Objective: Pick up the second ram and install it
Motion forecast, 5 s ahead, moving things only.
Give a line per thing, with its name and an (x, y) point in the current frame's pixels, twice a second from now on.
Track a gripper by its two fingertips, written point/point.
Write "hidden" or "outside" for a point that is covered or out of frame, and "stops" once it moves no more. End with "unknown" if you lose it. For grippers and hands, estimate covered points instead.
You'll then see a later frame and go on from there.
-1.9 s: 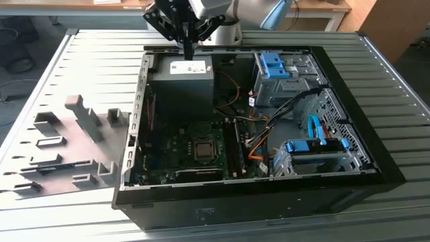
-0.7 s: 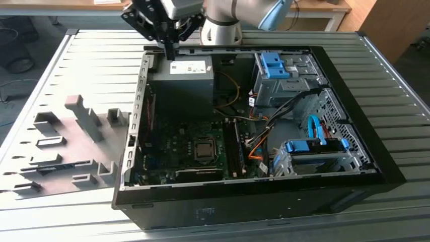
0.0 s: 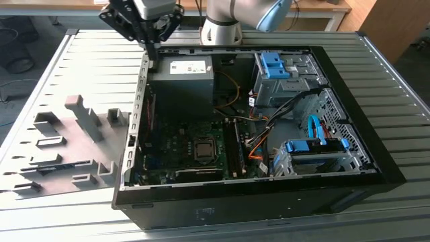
gripper: (155, 61)/(155, 61) (143, 62)/(143, 62) (132, 63)/(132, 63) (122, 63)/(122, 63) (112, 64)/(112, 64) (102, 64)/(102, 64) (94, 65)/(94, 65) (86, 65)/(86, 65) (77, 65)/(77, 65) (69, 66)/(69, 66) (62, 66)/(61, 66)

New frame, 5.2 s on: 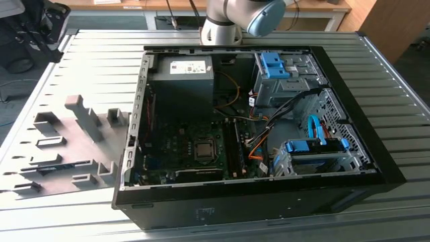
gripper: (59, 66)/(59, 66) (53, 67)/(53, 67) (46, 67)/(46, 67) (39, 68)/(39, 68) (32, 68)/(32, 68) (24, 69)/(24, 69) (16, 69)/(16, 69) (14, 69)/(14, 69) (14, 69)/(14, 69) (13, 70)/(13, 70) (10, 73)/(10, 73)

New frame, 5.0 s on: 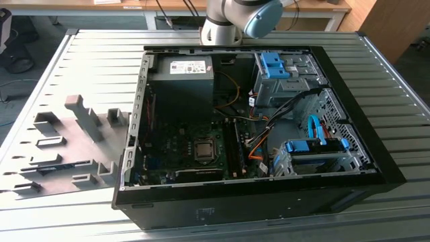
gripper: (10, 73)/(10, 73) (7, 77)/(7, 77) (3, 82)/(3, 82) outside outside outside outside outside outside outside outside

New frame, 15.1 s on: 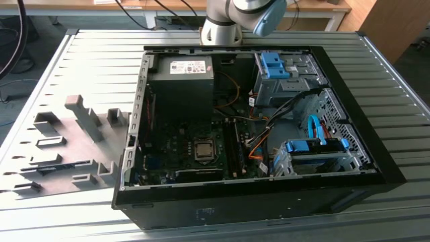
gripper: outside outside outside outside outside outside (5, 170)/(5, 170) (19, 169)/(19, 169) (32, 167)/(32, 167) (40, 165)/(40, 165) (45, 164)/(45, 164)

